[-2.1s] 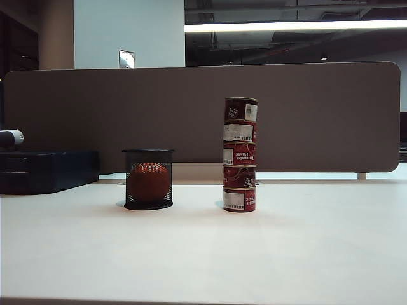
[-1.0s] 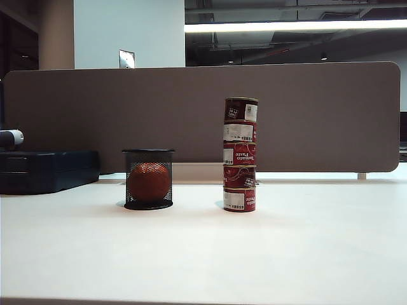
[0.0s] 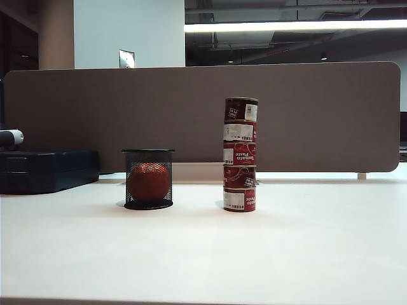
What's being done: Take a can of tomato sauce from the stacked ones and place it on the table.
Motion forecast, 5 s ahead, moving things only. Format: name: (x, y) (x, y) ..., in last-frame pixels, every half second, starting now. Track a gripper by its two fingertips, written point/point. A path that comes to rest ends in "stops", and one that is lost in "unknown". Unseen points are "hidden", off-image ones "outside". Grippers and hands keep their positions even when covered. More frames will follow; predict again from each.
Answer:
dark red tomato paste can: (241, 109) (241, 109) (241, 109) (241, 109) (241, 109) (241, 109) (242, 109) (242, 109) (242, 103) (250, 78) (285, 55)
robot's right gripper: outside outside (268, 8)/(302, 31) (226, 68)/(261, 87) (220, 92)/(255, 109) (219, 97)/(254, 113) (222, 99)/(250, 111) (225, 99)/(246, 109) (224, 96)/(246, 106) (227, 66)/(248, 78) (264, 42)/(287, 54)

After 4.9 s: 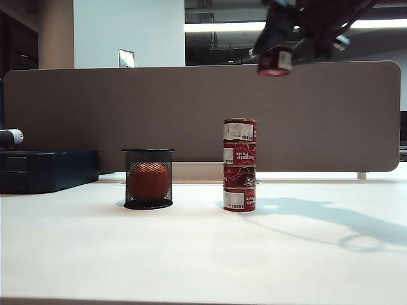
dark red tomato paste can: (275, 60) (312, 52) (365, 74) (396, 108) (405, 159) (403, 193) (401, 208) (398, 213) stops
robot's right gripper: (255, 50)/(278, 61) (285, 41)/(310, 54) (337, 57)/(366, 67) (374, 95)/(406, 103) (392, 144)/outside (381, 178)/outside (380, 199)/outside (375, 199)/outside (365, 159)/outside (384, 118)/outside outside

